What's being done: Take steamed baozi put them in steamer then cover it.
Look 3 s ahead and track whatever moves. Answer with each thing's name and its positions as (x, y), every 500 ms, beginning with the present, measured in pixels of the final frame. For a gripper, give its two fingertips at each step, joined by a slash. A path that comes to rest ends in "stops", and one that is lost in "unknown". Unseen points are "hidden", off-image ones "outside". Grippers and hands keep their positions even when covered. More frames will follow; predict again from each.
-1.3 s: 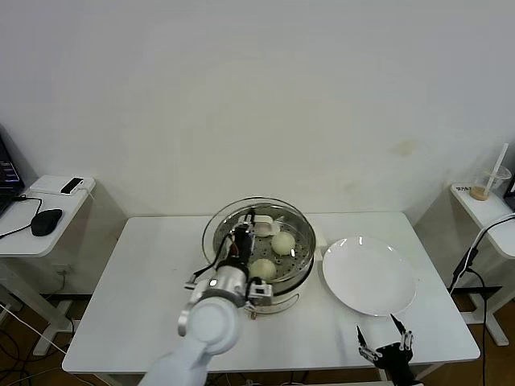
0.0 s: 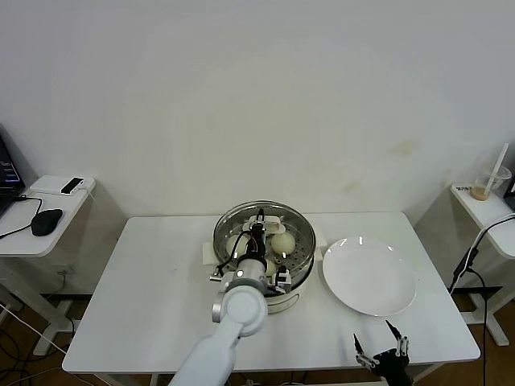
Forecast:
robot's left gripper: (264, 212)/(264, 214) (264, 215)/(264, 217) (266, 214)/(266, 223) (264, 210)/(266, 234) (237, 215)/(252, 239) (139, 239)/(180, 250) (106, 283)/(147, 282)
robot's right gripper: (387, 321)/(356, 332) (387, 320)/(356, 332) (386, 321)/(355, 332) (385, 322)/(354, 334) (384, 322)/(353, 334) (380, 319)/(350, 331) (378, 316)/(346, 326)

